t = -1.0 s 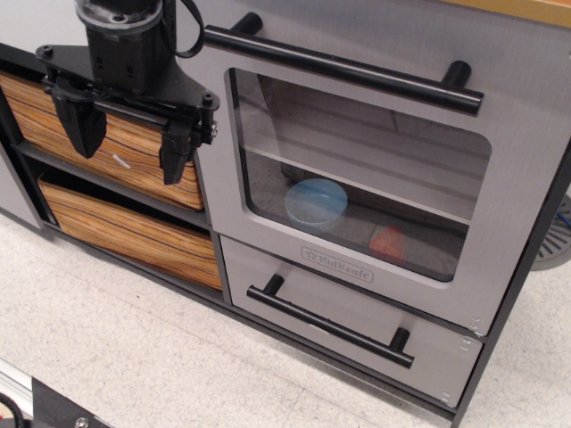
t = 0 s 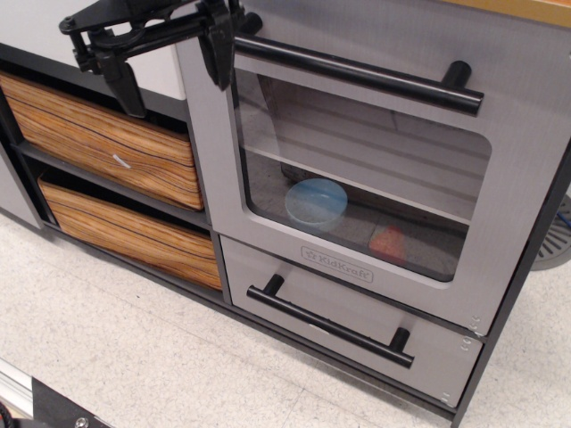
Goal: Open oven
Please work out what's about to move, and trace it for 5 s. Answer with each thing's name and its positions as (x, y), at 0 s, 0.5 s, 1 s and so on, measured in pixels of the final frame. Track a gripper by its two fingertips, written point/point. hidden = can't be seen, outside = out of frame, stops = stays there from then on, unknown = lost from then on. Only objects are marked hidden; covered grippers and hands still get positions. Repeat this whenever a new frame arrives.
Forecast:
grey oven door with window and black handle: (348, 153) (348, 153) (348, 153) (344, 159) (340, 164) (332, 180) (327, 189) stops
black robot gripper: (139, 117)/(223, 89) (164, 100)/(225, 51) (211, 92)/(256, 36) (219, 104)/(264, 48) (227, 117)/(272, 61) (195, 113)/(255, 54) (150, 130)/(231, 80) (56, 188)/(136, 154) (0, 200)/(50, 175) (5, 170)/(33, 139) (32, 161)/(101, 130)

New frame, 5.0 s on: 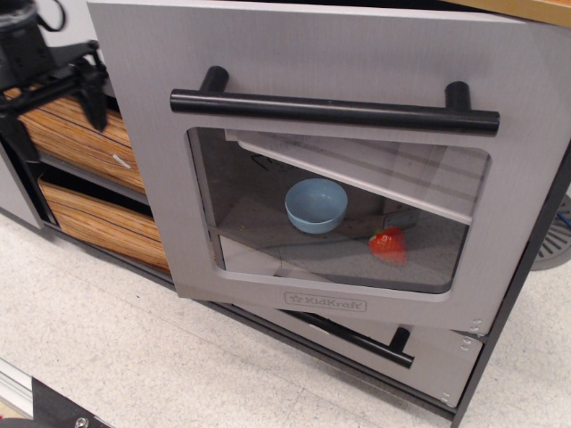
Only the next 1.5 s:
grey oven door with window and black handle: (327, 192) (325, 215) (324, 238) (331, 259)
black robot gripper: (32, 161)/(101, 130) (16, 186)/(84, 168) (0, 211)/(68, 205) (0, 210)/(73, 211)

